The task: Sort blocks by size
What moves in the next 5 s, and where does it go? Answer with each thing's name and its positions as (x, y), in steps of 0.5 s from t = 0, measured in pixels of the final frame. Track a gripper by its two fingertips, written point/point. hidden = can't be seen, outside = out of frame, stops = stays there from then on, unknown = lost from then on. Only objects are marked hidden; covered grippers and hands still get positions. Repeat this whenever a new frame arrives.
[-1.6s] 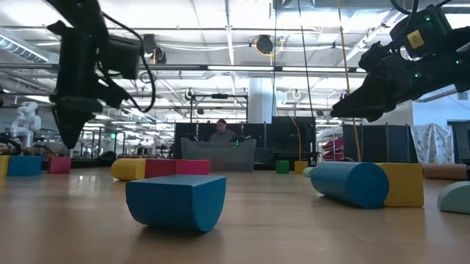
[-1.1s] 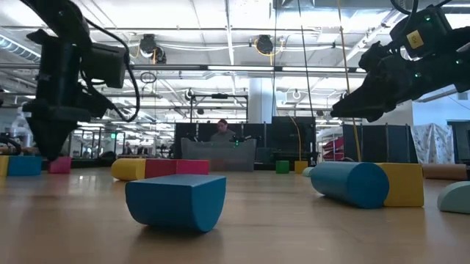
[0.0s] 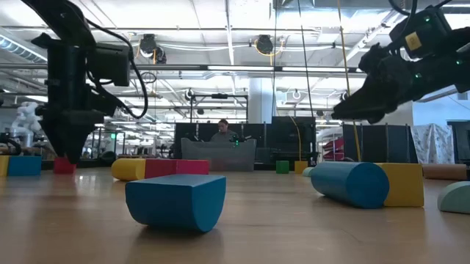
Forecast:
red cube: (65, 165) (68, 165) (72, 165) (117, 137) (161, 125) (199, 120) (208, 137) (216, 140) (222, 142) (220, 163) (220, 163)
robot's left gripper: (61, 156)/(73, 163) (58, 169)/(66, 176) (65, 171)/(69, 173) (113, 144)/(120, 144) (164, 127)/(173, 125) (198, 124)/(206, 123) (206, 139)/(213, 139) (214, 144)/(221, 145) (219, 143)/(226, 143) (204, 136)/(214, 139) (174, 107)/(182, 110)

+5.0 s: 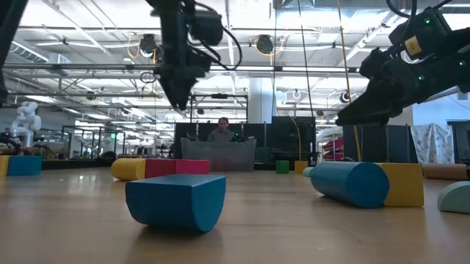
blue cube: (24, 166) (24, 166) (24, 166) (24, 166) (24, 166) (25, 166) (102, 135) (159, 120) (189, 129) (219, 138) (228, 140)
robot's left gripper: (174, 107)/(182, 110) (119, 115)/(123, 116) (57, 135)/(52, 140) (28, 148)/(17, 155) (20, 166)/(8, 175) (20, 169)/(14, 174) (95, 144)/(95, 146) (169, 116)/(175, 116) (203, 124)/(209, 125) (217, 139)/(223, 140) (228, 142)/(234, 143)

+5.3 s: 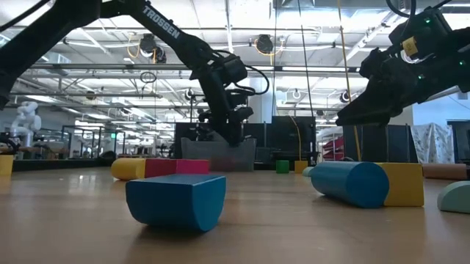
blue cube: (234, 142) (235, 162) stops
robot's left gripper: (230, 140)/(238, 141) (216, 139)/(224, 141) (190, 111)/(195, 113) (131, 108)/(133, 109) (62, 130)/(58, 131) (17, 143)/(5, 147) (16, 145)/(4, 149) (24, 146)/(12, 150) (5, 147)/outside outside outside

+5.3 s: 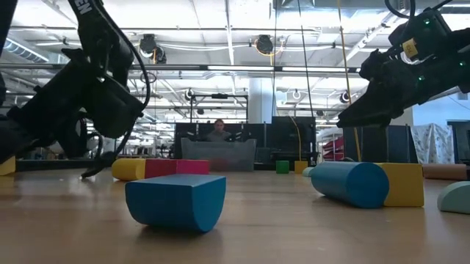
yellow cube: (6, 164) (84, 139) (184, 115) (216, 123) (227, 148) (229, 162) stops
robot's left gripper: outside (84, 140)/(80, 142) (190, 115)/(194, 115) (219, 125)/(225, 125) (227, 143)/(233, 144) (224, 143)/(233, 144) (200, 109)/(207, 110) (170, 129)/(173, 132) (155, 156)/(157, 161) (156, 162)/(155, 165) (171, 159)/(170, 162)

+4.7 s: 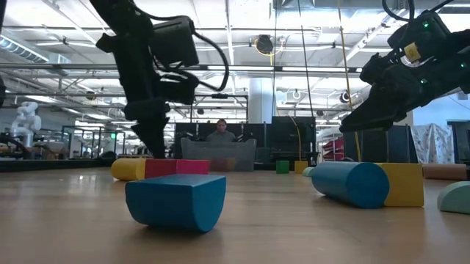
blue cube: hidden hidden hidden hidden (212, 129) (215, 136) (211, 154) (209, 162) stops
robot's left gripper: (164, 160)/(163, 163) (166, 163)/(165, 166) (169, 163)/(170, 164) (194, 144)/(196, 144) (213, 118)/(217, 118) (218, 132)/(222, 132) (211, 147)/(216, 148) (206, 144)/(214, 147) (204, 142)/(214, 144) (212, 135)/(220, 137) (246, 116)/(253, 114)

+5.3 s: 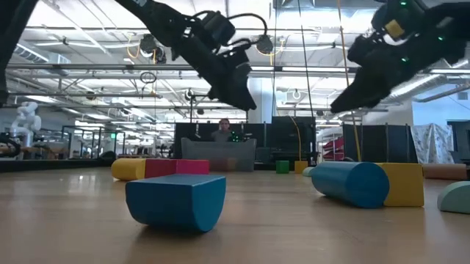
yellow cube: (301, 167) (301, 167) (301, 167) (301, 167) (297, 164) (277, 135) (262, 104) (258, 96) (254, 99) (244, 105) (234, 112)
robot's left gripper: (249, 108)/(255, 107) (236, 84)/(241, 80) (223, 84)/(226, 81) (212, 98)/(216, 98) (214, 102)/(218, 101) (231, 114)/(232, 119) (247, 94)/(244, 103) (255, 78)/(251, 88) (268, 88)/(264, 100) (264, 88)/(263, 97) (241, 103)/(243, 111)
robot's right gripper: (330, 108)/(331, 112) (312, 130)/(314, 131) (297, 147)/(299, 145) (301, 171)/(303, 165) (297, 170)/(299, 168) (273, 135)/(272, 139) (257, 97)/(253, 104) (255, 93)/(251, 100) (255, 91)/(251, 99) (255, 75)/(250, 89) (281, 61)/(280, 71)

